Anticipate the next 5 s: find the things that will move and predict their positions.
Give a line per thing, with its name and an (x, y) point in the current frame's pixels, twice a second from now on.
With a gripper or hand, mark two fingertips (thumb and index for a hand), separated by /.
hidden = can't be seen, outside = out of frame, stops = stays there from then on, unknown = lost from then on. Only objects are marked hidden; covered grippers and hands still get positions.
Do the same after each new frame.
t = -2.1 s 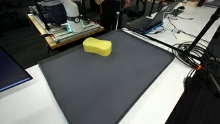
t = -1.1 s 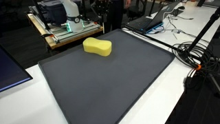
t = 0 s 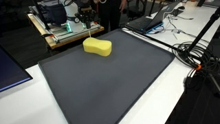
thin wooden stick: (89, 32) (87, 39) (87, 43) (87, 45) (87, 45) (87, 45) (87, 44) (89, 34) (90, 23) (92, 14) (93, 15)
hand on the right: (121, 8)/(121, 11) (123, 7)/(123, 10) (124, 6)/(123, 9) (123, 8)/(123, 11) (122, 8)/(122, 12) (123, 8)/(122, 11) (123, 8)/(122, 11) (123, 7)/(123, 10) (124, 7)/(124, 10) stops
gripper: (88, 29)/(89, 28) (83, 36)/(85, 36) (86, 41)/(88, 41) (86, 43)/(88, 43) (86, 44)/(87, 43) (86, 44)/(87, 44) (86, 44)/(87, 44) (87, 42)/(88, 42) (90, 24)/(92, 25) (93, 10)/(94, 11) (93, 11)/(95, 11)

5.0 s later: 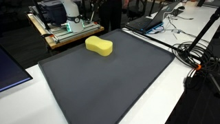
thin wooden stick: (93, 15) (88, 18) (87, 27) (85, 36) (85, 39) (81, 41) (77, 40) (75, 36) (78, 33) (84, 32) (84, 31)
gripper: (93, 11)/(95, 11) (88, 15)/(89, 15) (81, 24)/(83, 24) (83, 34)/(84, 33) (83, 37)/(85, 36) (78, 39)/(79, 38) (72, 38)/(73, 37) (72, 33)/(73, 32) (71, 31)/(72, 30) (80, 29)/(82, 28) (82, 27)/(84, 27)

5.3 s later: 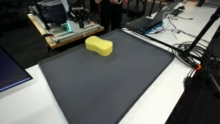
thin wooden stick: (84, 31) (90, 33) (96, 35) (101, 36) (105, 36) (112, 37) (118, 36) (119, 32) (117, 24) (114, 15) (113, 11)
hand on the left: (100, 1)/(98, 3) (102, 1)/(100, 3) outside outside outside (99, 1)/(98, 2) (98, 1)/(96, 3) (98, 1)/(96, 3) (97, 1)/(95, 3) (95, 2)/(94, 4) (95, 2)/(93, 4)
hand on the right: (123, 3)/(124, 6) (126, 5)/(125, 8) (128, 5)/(128, 8) outside outside (126, 3)/(126, 5) outside outside outside outside (120, 5)/(120, 8)
gripper: (81, 27)/(83, 27) (89, 29)/(91, 29) (96, 31)/(98, 32) (102, 33)/(104, 34) (106, 33)/(107, 34) (114, 34)/(115, 35) (121, 34)/(121, 34) (122, 29)/(123, 30) (118, 21)/(119, 21) (116, 12)/(117, 12) (110, 1)/(111, 2)

